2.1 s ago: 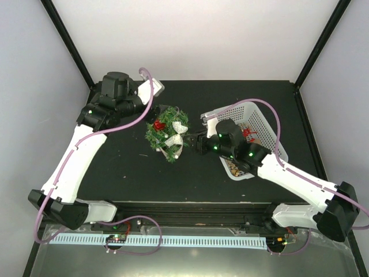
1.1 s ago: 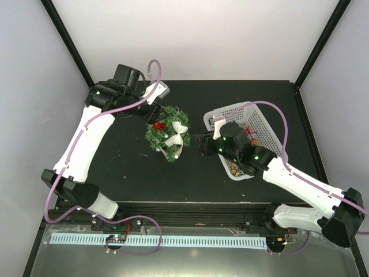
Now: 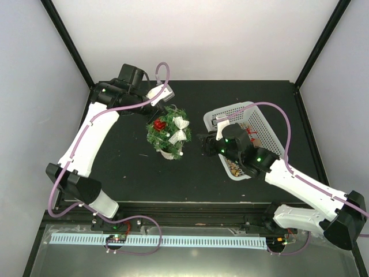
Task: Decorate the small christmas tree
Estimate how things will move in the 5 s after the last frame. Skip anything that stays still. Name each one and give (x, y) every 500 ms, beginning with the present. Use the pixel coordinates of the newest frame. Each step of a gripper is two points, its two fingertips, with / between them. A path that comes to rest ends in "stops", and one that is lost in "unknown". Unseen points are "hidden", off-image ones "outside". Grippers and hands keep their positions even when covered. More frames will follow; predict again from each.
small potted christmas tree: (169, 132) (172, 130) (175, 135) (178, 140) stops
white plastic basket: (246, 140) (246, 140) (246, 140) (246, 140) (246, 140) (246, 140) (247, 140) (248, 138) (249, 136) (258, 130) (259, 129)
orange ribbon bow: hidden hidden hidden hidden hidden hidden hidden hidden (242, 137) (252, 131) (252, 131)
robot's left gripper: (167, 113)/(167, 113) (169, 112)/(169, 112) (172, 118)/(172, 118) (174, 126)/(174, 126) (172, 133)/(171, 134) (171, 128)/(168, 143) (168, 114)/(166, 141) (150, 106)/(157, 133) (144, 110)/(152, 136) (144, 112)/(152, 138) (145, 114)/(153, 138)
robot's right gripper: (197, 136)/(209, 133) (199, 136)/(211, 133) (200, 137)/(212, 133) (200, 137)/(212, 133) (202, 138)/(214, 135) (202, 138)/(214, 136) (211, 158)/(215, 157) (196, 173)/(198, 172) (204, 167)/(204, 167) (214, 157)/(214, 157) (202, 153)/(202, 153)

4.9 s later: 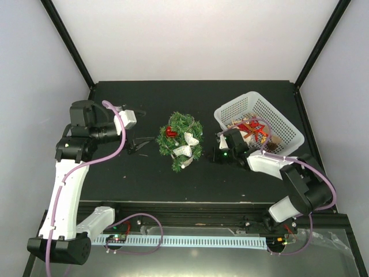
small potted christmas tree: (180, 141) (180, 141) (177, 143) (173, 144) (169, 146) stops
robot's left gripper: (145, 114)/(153, 138) (144, 116)/(153, 140) (145, 118)/(153, 142) (139, 118)/(151, 139) (131, 128)/(146, 143) (125, 124)/(142, 138) (124, 123)/(141, 137) (127, 141)/(140, 151) (136, 151)/(145, 154) (142, 154)/(146, 154) (144, 154)/(146, 153)
robot's right gripper: (206, 156)/(206, 156) (195, 145)/(195, 145) (190, 148)/(190, 148) (189, 158)/(189, 158) (184, 162)/(184, 162) (181, 169)/(181, 169) (177, 175)/(177, 175) (178, 175)/(178, 175) (179, 173)/(179, 173) (178, 170)/(178, 170) (176, 172)/(176, 172)

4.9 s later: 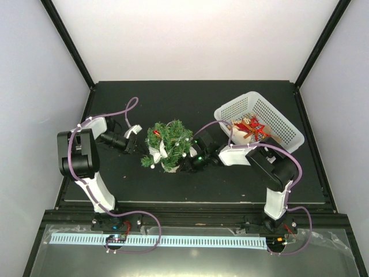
small potted christmas tree: (168, 146) (164, 142) (160, 138) (162, 133) (162, 130) stops
white plastic basket: (259, 129) (259, 129) (259, 129) (259, 129) (259, 129) (259, 129) (259, 129) (257, 131) (247, 141) (239, 146) (238, 147)
orange ribbon bow: (253, 130) (253, 130) (253, 130) (253, 130) (253, 130) (253, 130) hidden hidden hidden (236, 145) (237, 146)
robot's left gripper: (143, 154)/(146, 154) (147, 155)/(148, 155) (153, 160)/(153, 160) (157, 152)/(157, 152) (157, 142)/(157, 142) (139, 137)/(139, 137) (107, 123)/(115, 125) (116, 115)/(130, 125) (132, 120)/(144, 132) (135, 121)/(146, 134) (135, 116)/(146, 128)
robot's right gripper: (177, 172)/(177, 172) (173, 169)/(173, 169) (169, 164)/(169, 164) (169, 162)/(169, 162) (167, 160)/(167, 160) (182, 162)/(182, 162) (204, 134)/(204, 134) (245, 144)/(245, 144) (229, 156)/(229, 156) (211, 166)/(211, 166) (230, 143)/(237, 144)

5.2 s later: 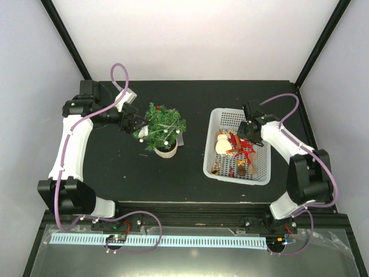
small gold berry sprig: hidden hidden hidden hidden hidden hidden (191, 96) (175, 105) (163, 111) (164, 113) (167, 117)
robot's right gripper: (242, 135)/(248, 137) (247, 130)/(255, 133) (249, 134)/(256, 137) (251, 137)/(252, 138) (254, 134)/(255, 134) (232, 116)/(233, 116) (185, 102)/(186, 102) (165, 110)/(166, 110) (168, 115)/(169, 115) (166, 114)/(168, 114) (171, 116)/(173, 116)

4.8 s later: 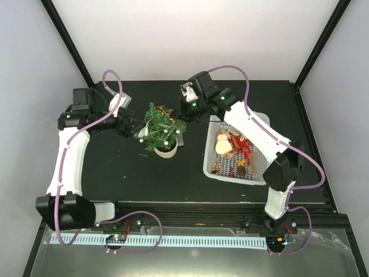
orange ribbon bow: (235, 146) (235, 146) (235, 146) (235, 146) (235, 146) (236, 146) (236, 147) (238, 136) (202, 129) (173, 130) (165, 142)
robot's left gripper: (133, 114)/(145, 125) (133, 114)/(145, 125) (133, 114)/(145, 125) (128, 108)/(142, 120) (126, 109)/(140, 120) (128, 109)/(142, 120) stops
robot's right gripper: (170, 116)/(172, 117) (168, 114)/(174, 116) (187, 103)/(195, 105) (227, 133)/(234, 135) (231, 144)/(238, 145) (240, 146)/(246, 149) (238, 148)/(238, 148) (242, 137)/(242, 137) (203, 128)/(203, 128) (177, 133)/(177, 133) (169, 142)/(169, 142)

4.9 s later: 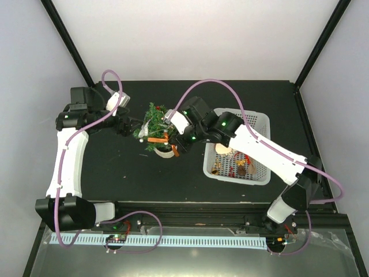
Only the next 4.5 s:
orange ribbon bow: (165, 143) (165, 136) (165, 133) (164, 132) (165, 132) (167, 132) stops
robot's left gripper: (129, 111)/(142, 123) (129, 112)/(143, 124) (129, 112)/(143, 124) (129, 112)/(143, 123) (130, 112)/(143, 123) (130, 112)/(143, 123) (129, 112)/(142, 123) (125, 115)/(140, 127) (112, 125)/(129, 140) (117, 140)/(133, 156)
robot's right gripper: (170, 142)/(170, 142) (169, 136)/(169, 136) (170, 132)/(170, 132) (169, 132)/(169, 132) (167, 135)/(171, 130) (169, 133)/(174, 129) (173, 136)/(180, 130) (190, 135)/(210, 123) (211, 139)/(233, 132) (228, 142)/(251, 137)

